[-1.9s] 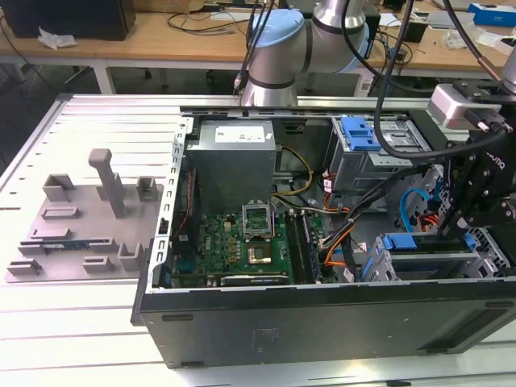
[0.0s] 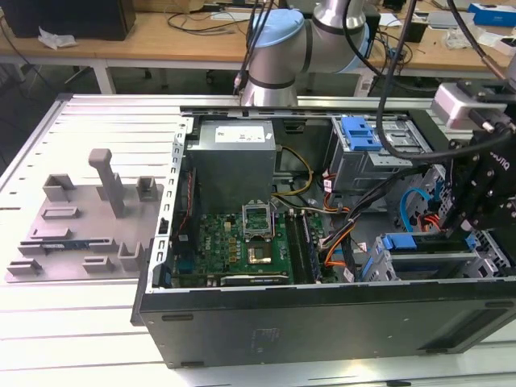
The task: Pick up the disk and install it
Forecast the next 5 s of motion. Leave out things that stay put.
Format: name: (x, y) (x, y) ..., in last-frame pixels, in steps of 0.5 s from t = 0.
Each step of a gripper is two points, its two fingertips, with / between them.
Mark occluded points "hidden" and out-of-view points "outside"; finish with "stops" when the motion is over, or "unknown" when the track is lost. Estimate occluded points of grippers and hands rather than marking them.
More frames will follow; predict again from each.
gripper: (453, 222)/(456, 226) (460, 210)/(466, 219) (468, 202)/(474, 210) (468, 202)/(474, 210) (468, 201)/(474, 210) (468, 201)/(474, 210) (468, 201)/(474, 210) (464, 196)/(470, 204) (461, 192)/(467, 199) (456, 185)/(469, 198) (455, 185)/(467, 197)

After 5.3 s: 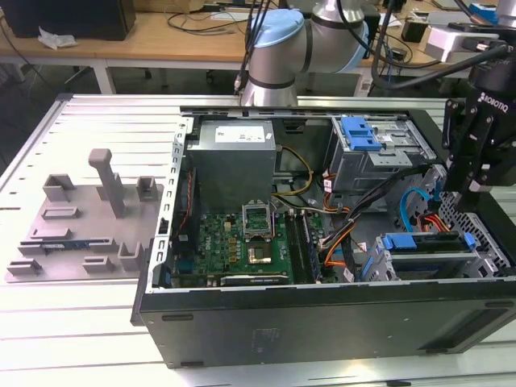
gripper: (453, 184)/(465, 197) (447, 181)/(459, 193) (441, 182)/(453, 195) (440, 183)/(451, 196) (438, 184)/(450, 196) (436, 187)/(448, 199) (435, 186)/(447, 199) (435, 186)/(446, 199) (434, 188)/(445, 201) (434, 189)/(445, 201) (437, 193)/(441, 198)

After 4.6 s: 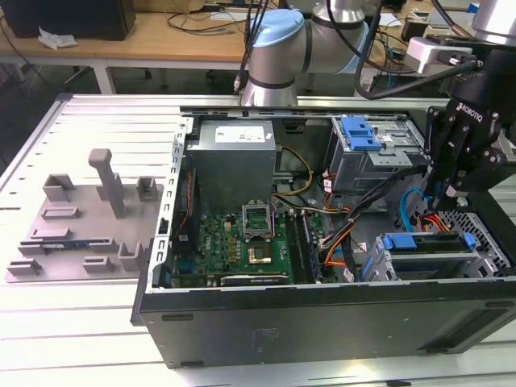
blue SATA cable: (418, 202) (416, 204) (415, 205) (415, 205) (416, 204) (417, 204) (418, 207) (418, 209) (419, 211) stops
gripper: (434, 189)/(445, 202) (437, 194)/(440, 197) (438, 194)/(440, 197) (438, 194)/(440, 197) (438, 193)/(440, 196) (440, 192)/(442, 195) (440, 195)/(442, 199) (441, 199)/(443, 203) (444, 211)/(447, 215) stops

